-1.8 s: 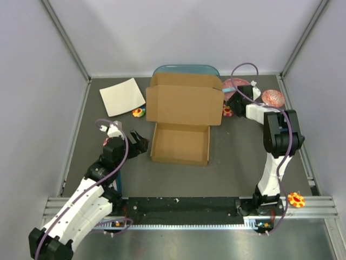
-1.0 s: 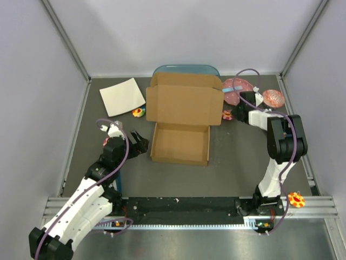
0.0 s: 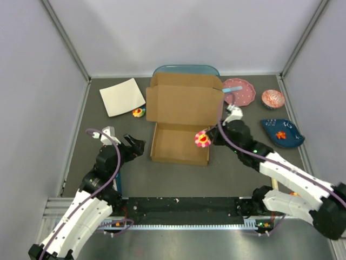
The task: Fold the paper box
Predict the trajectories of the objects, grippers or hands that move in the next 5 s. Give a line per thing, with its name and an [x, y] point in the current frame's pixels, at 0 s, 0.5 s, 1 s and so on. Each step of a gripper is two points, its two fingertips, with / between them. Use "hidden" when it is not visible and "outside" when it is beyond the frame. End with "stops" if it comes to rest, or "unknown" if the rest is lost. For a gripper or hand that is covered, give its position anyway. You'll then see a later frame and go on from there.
brown cardboard box: [183, 118] [183, 118] [183, 118] [183, 118] [183, 118] [184, 117] [184, 117] [187, 120] [189, 123] stops
pink flower plush keychain: [203, 139] [181, 145] [185, 147] [185, 147] [185, 147] [187, 147] [189, 147] [192, 150] [194, 153] stops
robot's left gripper: [130, 146]/[143, 141] [130, 150]/[143, 144] [130, 151]/[143, 145] [137, 154]/[149, 147] [144, 145]/[157, 138] [155, 149]/[167, 145] [155, 147]/[166, 144] [161, 155]/[170, 154] [149, 147]/[164, 144] [138, 109]/[155, 109] [143, 107]/[157, 108]
robot's right gripper: [207, 132]/[207, 132] [183, 138]/[183, 138] [179, 136]/[190, 132] [205, 130]/[217, 128] [212, 146]/[225, 145] [210, 149]/[223, 148] [210, 151]/[219, 150] [212, 158]/[218, 157] [213, 158]/[224, 158] [213, 147]/[225, 145] [218, 151]/[229, 147]

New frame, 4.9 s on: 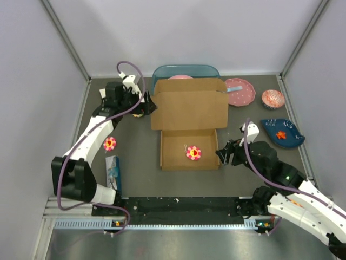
brown cardboard box: [189, 123] [189, 123] [189, 123] [190, 123] [189, 124] [188, 130] [187, 135] [187, 138] [189, 139] [189, 136] [188, 131]
pink flower plush keychain: [194, 153] [194, 153] [193, 152] [192, 151] [191, 152] [189, 157] [187, 162] [188, 166] [191, 166] [190, 164] [184, 159]
robot's left gripper: [142, 106]/[156, 107] [148, 106]/[159, 108] [154, 106]/[157, 106] [155, 116]/[155, 116] [154, 119]/[154, 119] [155, 127]/[155, 127] [156, 125]/[156, 125] [155, 128]/[155, 128] [157, 130]/[157, 130] [157, 131]/[158, 131] [151, 123]/[160, 125]
robot's right gripper: [217, 151]/[228, 147] [219, 153]/[231, 149] [221, 148]/[233, 145] [228, 133]/[243, 131] [232, 115]/[251, 116] [226, 122]/[243, 123] [223, 120]/[238, 120] [219, 125]/[229, 125] [219, 127]/[222, 127] [220, 126]/[221, 126] [222, 128]/[222, 128]

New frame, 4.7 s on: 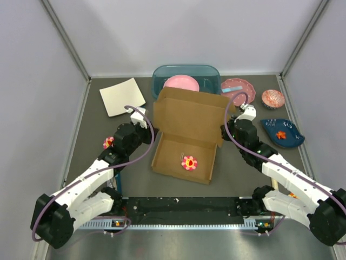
brown cardboard box: [189, 134] [187, 128] [185, 130] [183, 133] [182, 136] [184, 137] [185, 129] [189, 127] [192, 129] [191, 132] [191, 132]
pink flower plush keychain: [189, 163] [179, 155] [179, 158] [178, 161] [180, 163] [184, 163] [191, 156] [196, 153] [197, 157] [193, 160] [192, 160]
robot's left gripper: [153, 127]/[158, 128] [145, 119]/[155, 122] [144, 108]/[156, 111] [149, 110]/[157, 113] [154, 116]/[154, 116] [153, 121]/[153, 121] [151, 121]/[151, 121] [155, 120]/[155, 120] [160, 118]/[160, 118] stops
robot's right gripper: [222, 126]/[222, 126] [221, 128]/[221, 128] [218, 129]/[218, 129] [215, 129]/[215, 129] [215, 130]/[215, 130] [216, 128]/[216, 128] [215, 126]/[224, 123] [222, 118]/[232, 117] [222, 118]/[233, 117] [225, 120]/[234, 119] [225, 121]/[226, 120]

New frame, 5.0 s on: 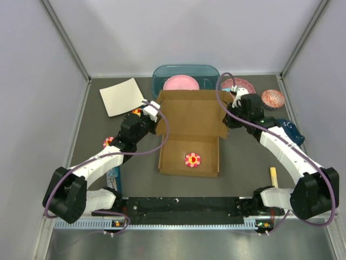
brown cardboard box: [191, 132] [191, 133] [191, 132] [191, 123] [188, 127] [188, 128] [188, 128] [188, 128] [187, 129] [186, 133] [187, 136]
pink flower plush keychain: [192, 160] [192, 161] [191, 158] [186, 149] [185, 153] [185, 154] [185, 154] [185, 154] [186, 155] [187, 155] [190, 155]
robot's left gripper: [160, 116]/[160, 116] [160, 117]/[160, 117] [156, 118]/[159, 120] [150, 107]/[156, 110] [157, 105]/[162, 109] [152, 109]/[157, 113] [150, 108]/[157, 112] [158, 109]/[161, 111] [160, 111]/[160, 111] [160, 117]/[160, 117] [159, 122]/[159, 122]
robot's right gripper: [225, 121]/[225, 120] [223, 124]/[223, 124] [225, 124]/[225, 124] [226, 124]/[226, 124] [221, 124]/[221, 124] [221, 124]/[221, 124] [220, 125]/[220, 125] [220, 125]/[220, 125] [221, 125]/[221, 125] [220, 125]/[220, 125] [218, 127]/[218, 127]

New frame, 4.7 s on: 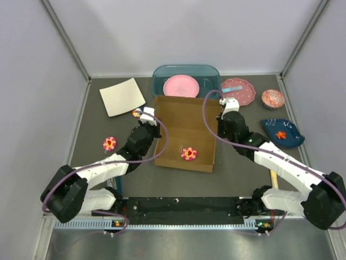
brown cardboard box: [187, 133] [188, 139] [189, 146] [189, 149] [189, 149] [190, 150] [191, 153] [191, 155] [190, 157] [188, 160] [188, 160]
pink flower plush keychain: [189, 154] [191, 156] [192, 158] [193, 160] [193, 157] [194, 151] [194, 148] [195, 150] [195, 152] [195, 153] hidden
robot's left gripper: [160, 119]/[160, 119] [159, 126]/[159, 126] [159, 134]/[159, 134] [159, 136]/[159, 136] [161, 136]/[161, 136] [161, 142]/[161, 142] [162, 144]/[162, 144] [162, 144]/[162, 144] [163, 145]/[163, 145] [161, 147]/[161, 147] [159, 160]/[163, 161]
robot's right gripper: [219, 125]/[219, 125] [218, 129]/[218, 129] [217, 132]/[217, 132] [217, 136]/[217, 136] [218, 137]/[218, 137] [218, 140]/[219, 140] [218, 149]/[227, 147] [225, 148]/[234, 147] [239, 139]/[248, 137] [207, 138]/[217, 135] [204, 150]/[212, 147]

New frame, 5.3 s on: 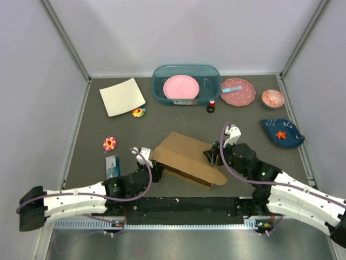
brown cardboard box: [189, 160] [191, 162] [191, 162] [191, 165] [191, 166] [192, 168] [193, 170] [192, 169] [193, 157] [192, 154] [191, 154]
robot's left gripper: [160, 165]/[164, 166] [167, 182]/[171, 185] [170, 195]/[171, 201] [183, 165]/[188, 170] [161, 148]/[168, 147] [161, 160]/[169, 160] [160, 165]/[168, 165] [161, 166]/[168, 165] [163, 157]/[170, 155] [165, 152]/[172, 150] [155, 150]/[165, 147]
robot's right gripper: [204, 151]/[212, 148] [204, 153]/[213, 150] [205, 154]/[213, 151] [207, 157]/[214, 155] [207, 158]/[215, 156] [206, 158]/[214, 156] [212, 151]/[221, 150] [213, 166]/[223, 166] [213, 147]/[220, 149] [213, 141]/[218, 143] [214, 146]/[223, 148]

